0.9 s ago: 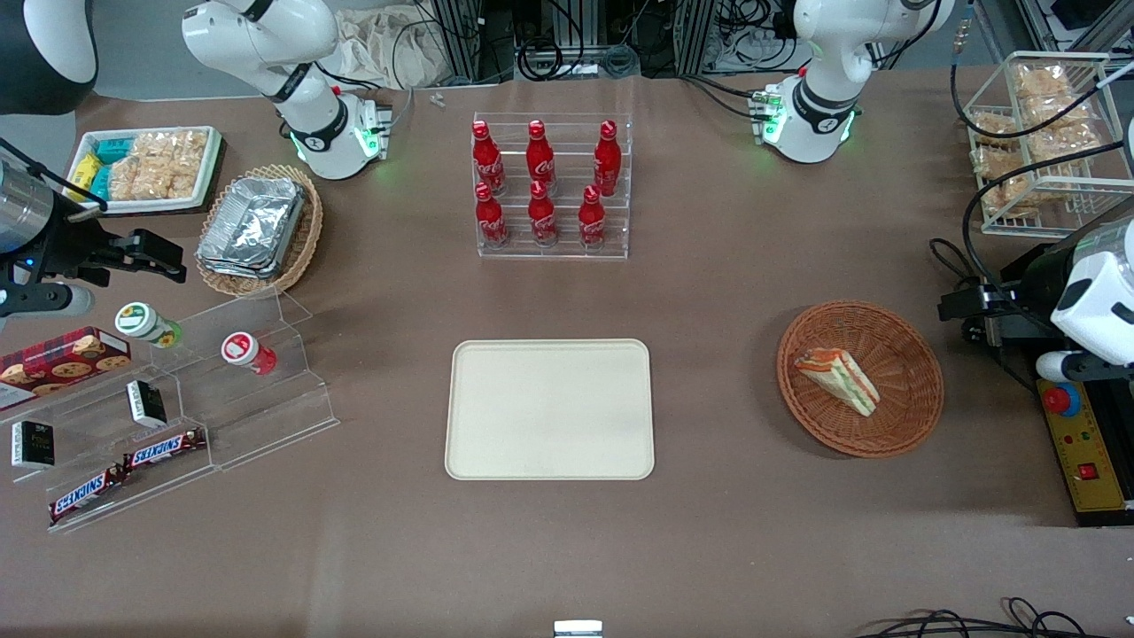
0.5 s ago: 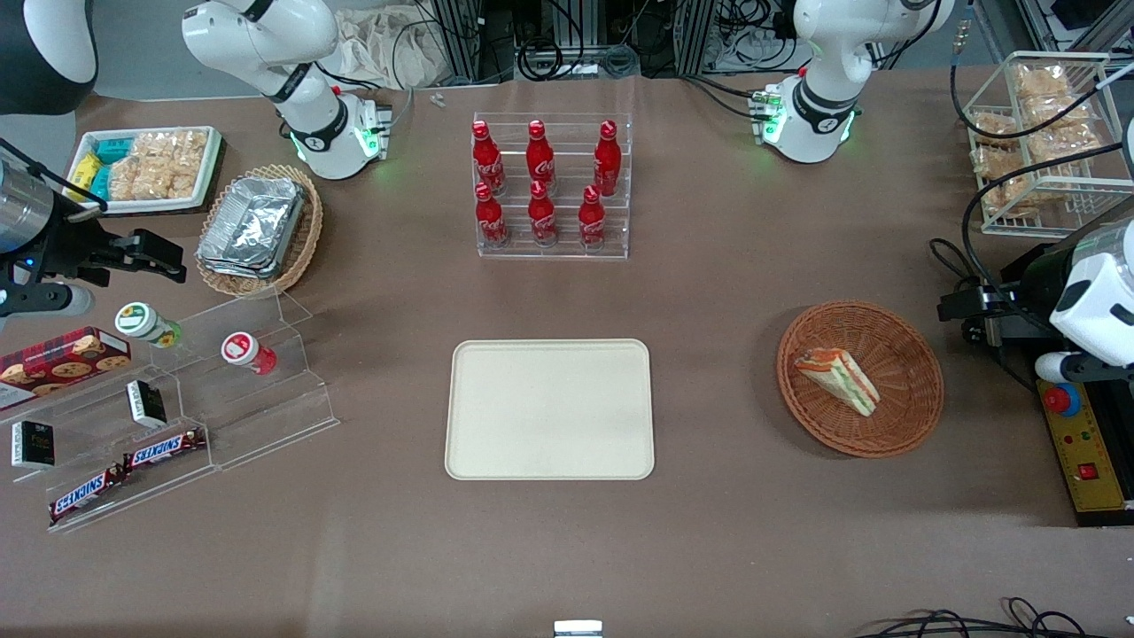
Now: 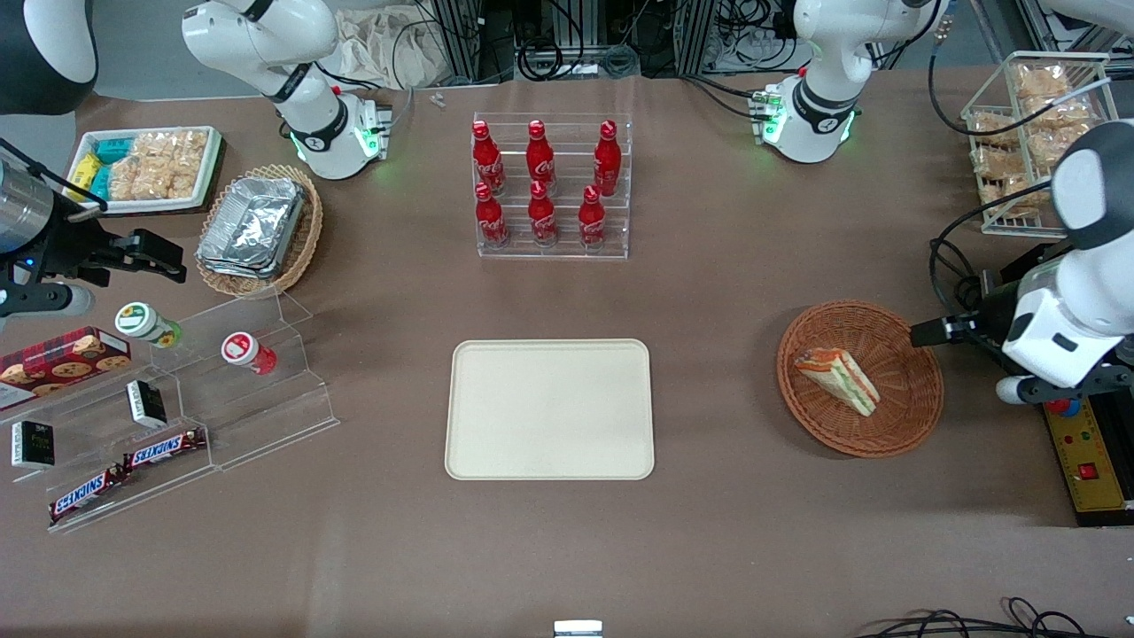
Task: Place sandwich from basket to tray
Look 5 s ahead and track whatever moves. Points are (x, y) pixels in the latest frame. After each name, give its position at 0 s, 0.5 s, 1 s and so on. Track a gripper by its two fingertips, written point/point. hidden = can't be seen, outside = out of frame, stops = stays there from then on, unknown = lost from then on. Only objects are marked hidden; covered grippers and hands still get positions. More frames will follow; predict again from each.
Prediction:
wrapped triangular sandwich: (840, 379) (840, 379) (840, 379) (840, 379) (840, 379) (840, 377) (876, 339) (848, 317) (739, 327) (691, 357) (642, 386)
gripper: (914, 347)/(974, 337) (887, 379)/(925, 347) (856, 390)/(885, 355) (846, 403)/(871, 367) (836, 393)/(861, 360) (842, 385)/(853, 369) (882, 347)/(889, 339) (866, 314)/(875, 307) (706, 320)/(717, 318) (636, 378)/(644, 377) (624, 396)/(631, 397)

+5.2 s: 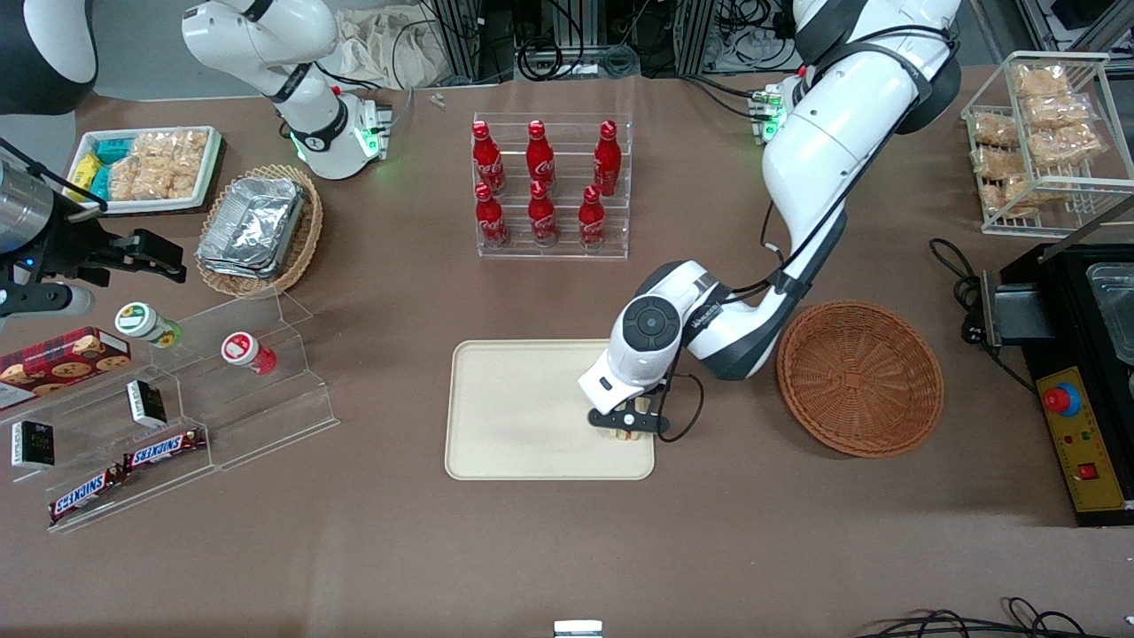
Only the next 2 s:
gripper: (618, 395)/(631, 397) (625, 373)/(673, 373) (733, 351)/(797, 345) (873, 298)/(948, 288) (905, 287)/(980, 276)

